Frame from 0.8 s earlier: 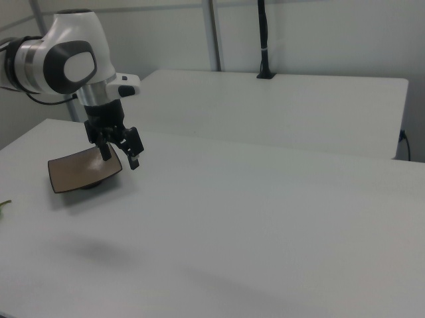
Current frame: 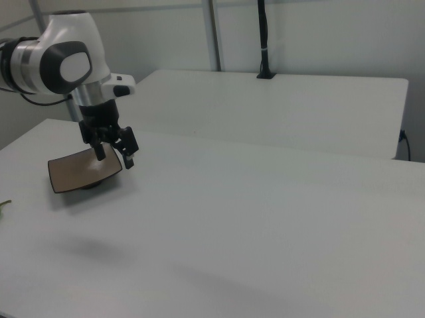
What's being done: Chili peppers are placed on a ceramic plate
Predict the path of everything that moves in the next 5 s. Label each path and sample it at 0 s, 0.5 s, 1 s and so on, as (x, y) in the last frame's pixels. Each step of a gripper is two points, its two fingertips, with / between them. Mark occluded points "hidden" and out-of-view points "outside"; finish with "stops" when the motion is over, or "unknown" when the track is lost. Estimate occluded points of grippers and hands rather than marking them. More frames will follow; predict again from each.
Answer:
green chili pepper: (0, 211) (0, 211) (0, 211) (0, 211) (0, 211) (0, 211) (0, 209) (0, 207) (9, 196) (20, 182) (36, 170)
gripper: (131, 167)/(105, 160) (79, 159)/(51, 153) (27, 166)/outside outside outside outside outside outside outside (9, 189)/outside (47, 168)/(36, 168)

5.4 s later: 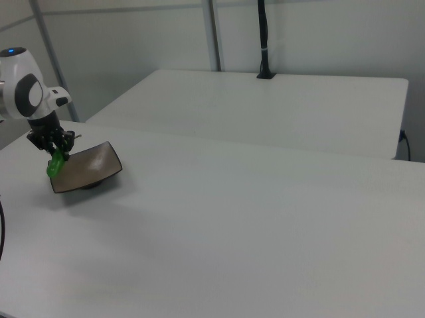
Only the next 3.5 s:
green chili pepper: (57, 160) (74, 171) stops
gripper: (67, 159)/(57, 158) (76, 161)/(60, 159) (80, 158)/(55, 154) (91, 168)/(65, 168) (118, 164)/(93, 164) (127, 162)/(101, 157) (138, 169)/(113, 161) (140, 173)/(116, 163)

